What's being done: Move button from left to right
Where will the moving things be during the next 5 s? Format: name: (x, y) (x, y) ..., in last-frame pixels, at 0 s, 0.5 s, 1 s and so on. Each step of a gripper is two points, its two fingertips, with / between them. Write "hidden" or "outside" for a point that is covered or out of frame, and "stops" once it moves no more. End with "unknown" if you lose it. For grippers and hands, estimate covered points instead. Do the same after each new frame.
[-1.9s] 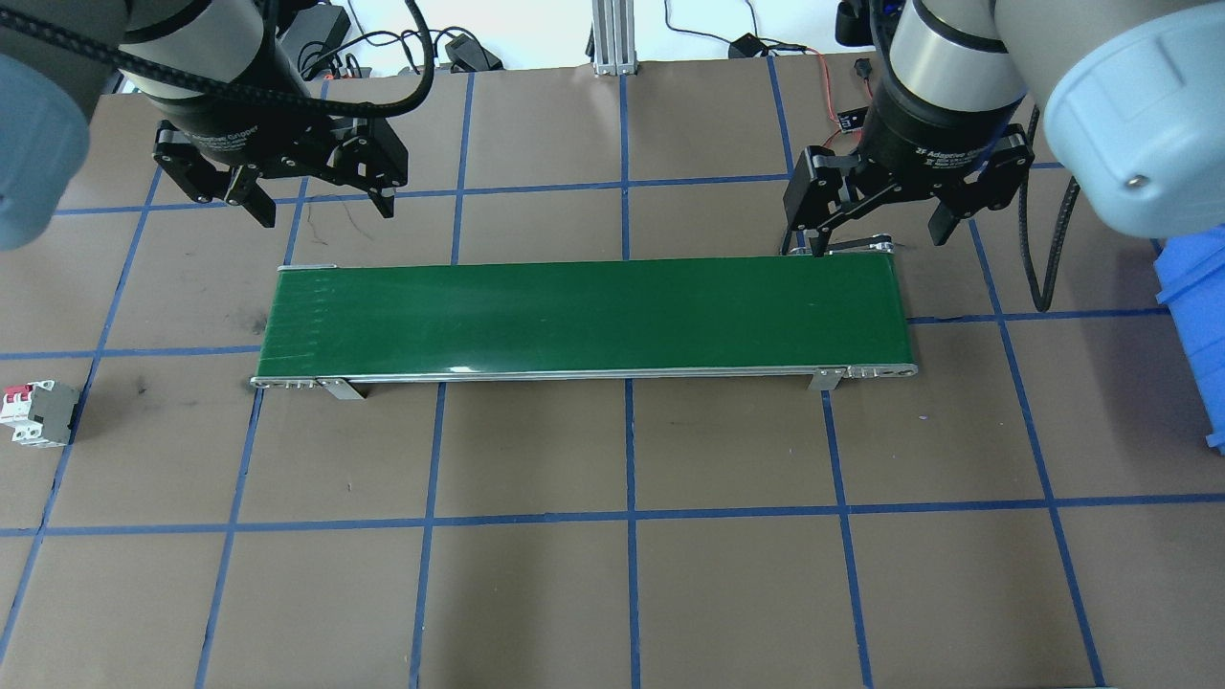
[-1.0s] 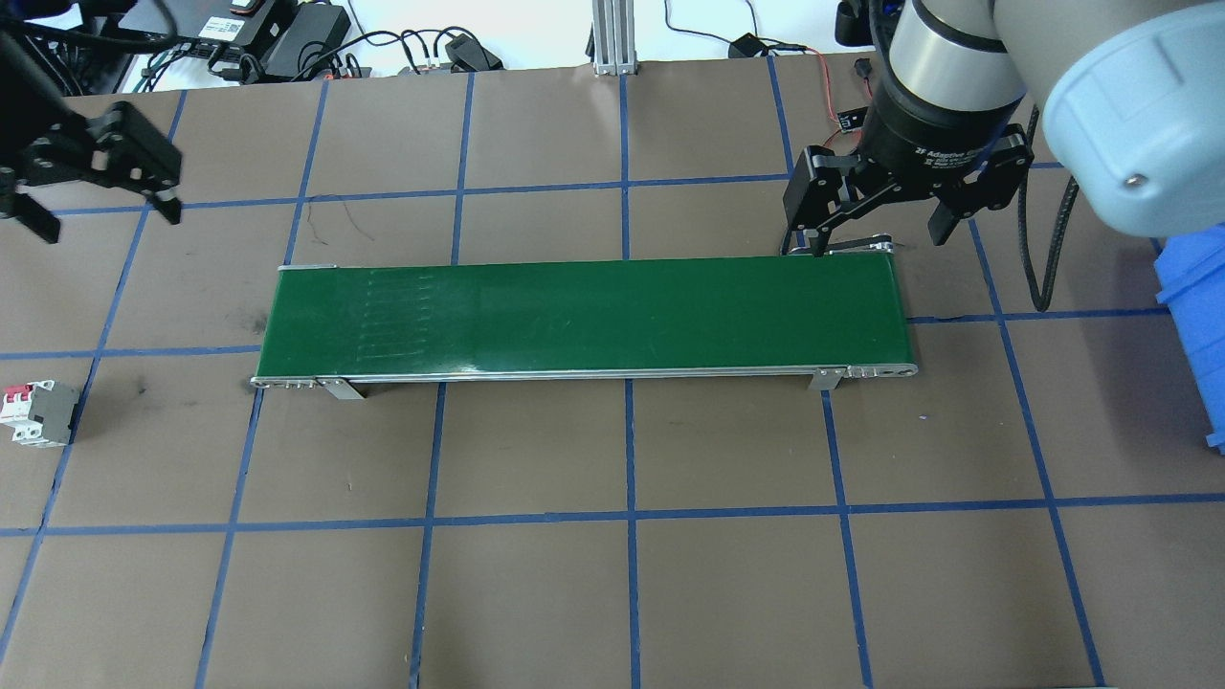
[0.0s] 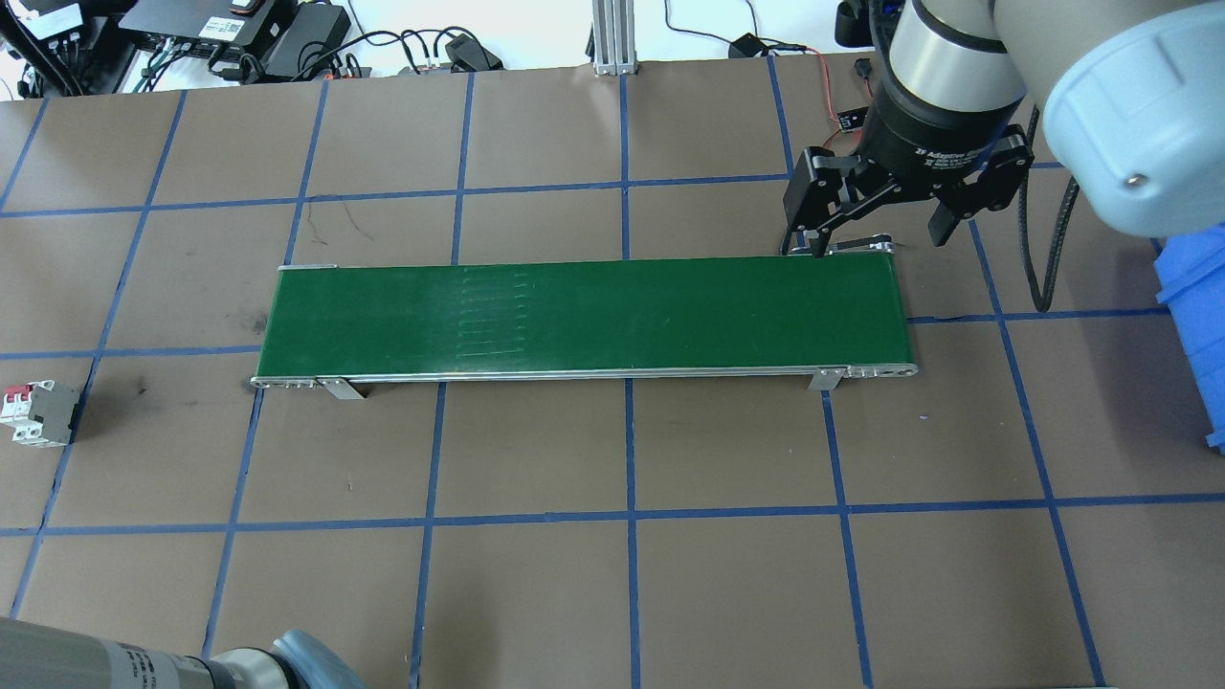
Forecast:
green push button with white body: hidden hidden hidden hidden hidden hidden hidden hidden hidden (12, 234) (71, 207)

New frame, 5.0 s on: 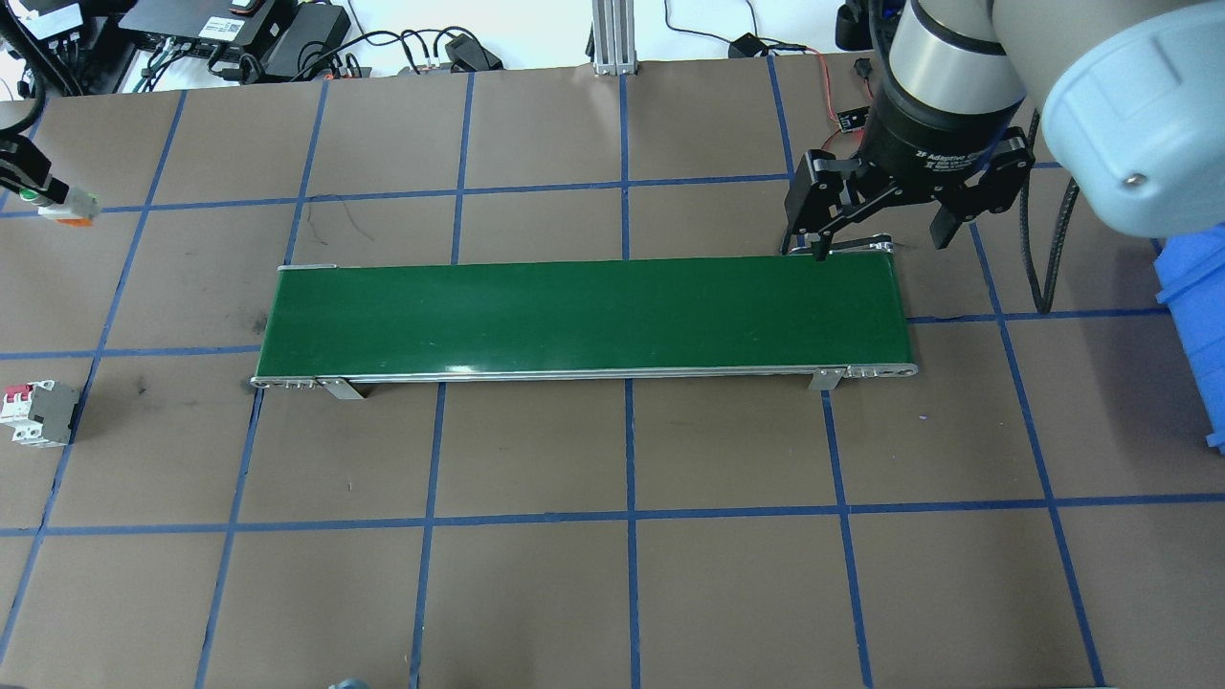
green push button with white body: (69, 207) (195, 239) (260, 293) (285, 287) (311, 289) (340, 304) (353, 311) (376, 313) (414, 313) (477, 311) (535, 310)
left gripper: (52, 203)/(67, 191) (184, 235)/(197, 225) (248, 291)/(259, 279) (272, 288)/(281, 273) (296, 293)/(307, 276) (323, 310)/(336, 288) (337, 317)/(350, 293) (340, 327)/(347, 286) (338, 330)/(343, 282) (340, 314)/(355, 288) (393, 275)/(409, 254)
right gripper: (819, 260)/(940, 249) (819, 260)/(940, 249) (819, 260)/(940, 249) (821, 265)/(940, 254) (821, 272)/(942, 261) (821, 273)/(942, 262) (821, 274)/(942, 262) (815, 268)/(933, 257) (797, 258)/(907, 248) (802, 264)/(892, 259) (806, 275)/(886, 277)

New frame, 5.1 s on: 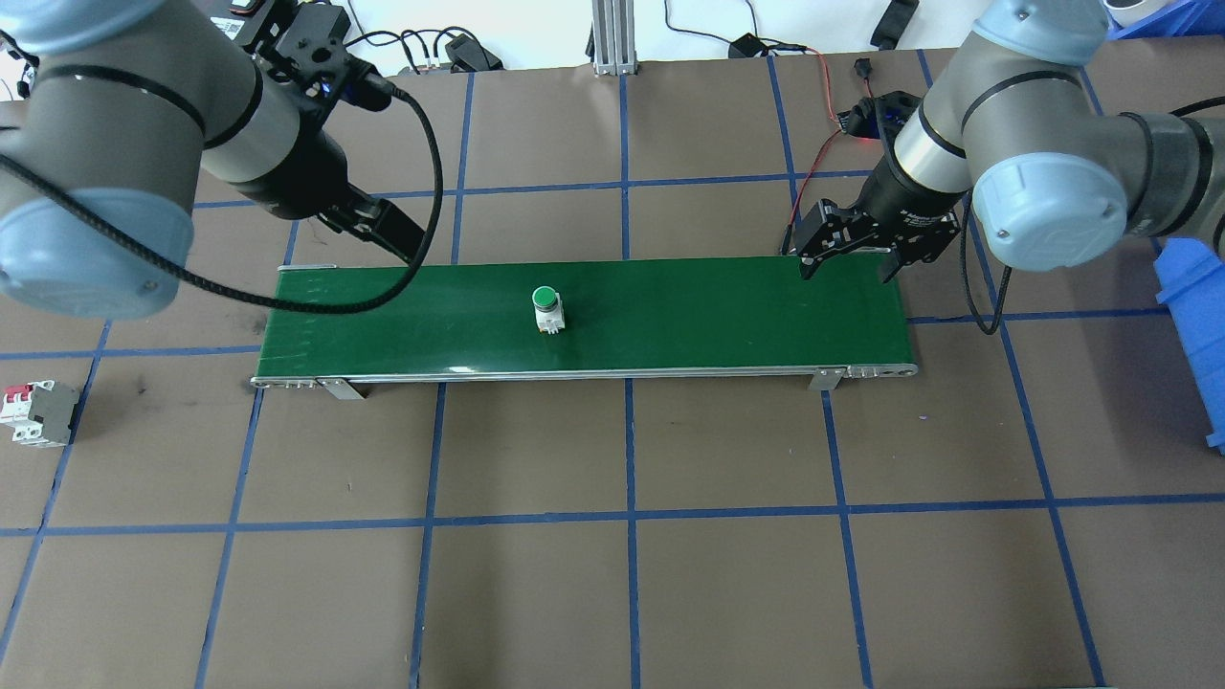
green push button with white body: (547, 310) (607, 308) (665, 306) (717, 306) (770, 305) (848, 286) (1030, 235) (1221, 241) hidden hidden hidden
left gripper: (410, 264)/(425, 243) (268, 180)/(376, 176) (220, 170)/(340, 156) (190, 168)/(315, 156) (168, 167)/(299, 153) (180, 163)/(308, 145) stops
right gripper: (806, 278)/(884, 281) (770, 279)/(849, 292) (734, 270)/(814, 287) (723, 267)/(799, 284) (752, 290)/(812, 298) (830, 279)/(869, 273) (1005, 234)/(1042, 219) (1202, 247)/(1223, 234) outside outside outside

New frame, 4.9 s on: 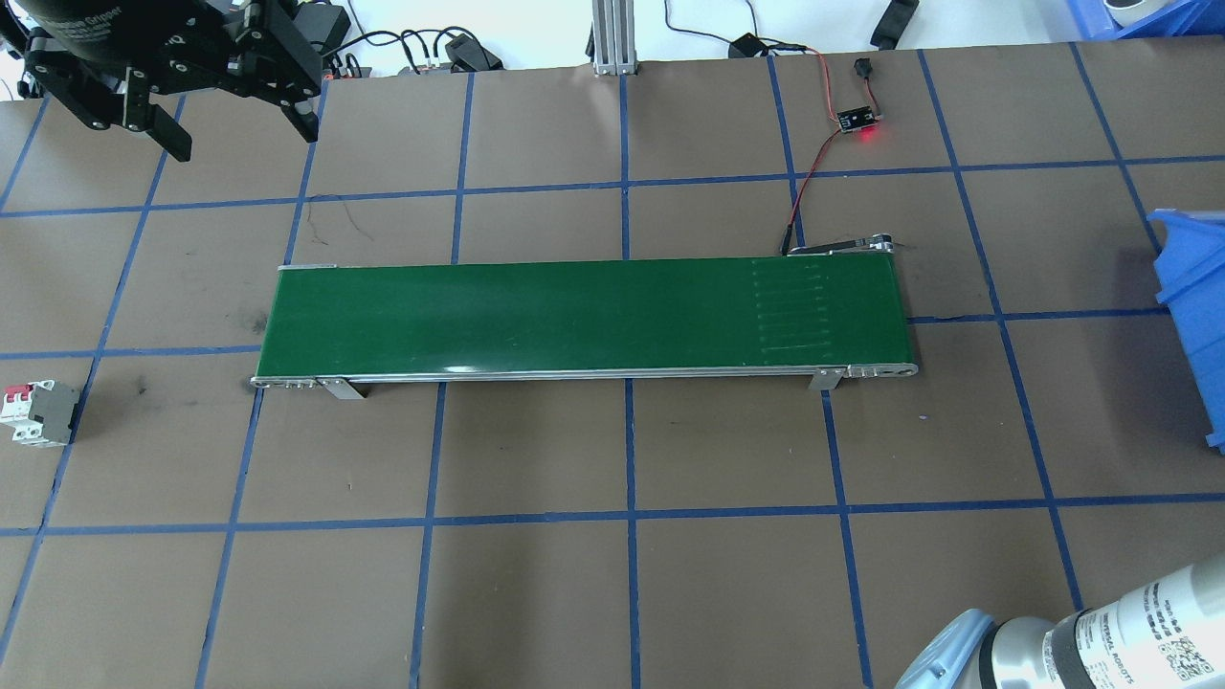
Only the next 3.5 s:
right gripper: outside outside outside (1121, 259)/(1167, 249) (1010, 211)/(1109, 178) (920, 168)/(1028, 143) (881, 182)/(987, 156) (859, 189)/(963, 163)

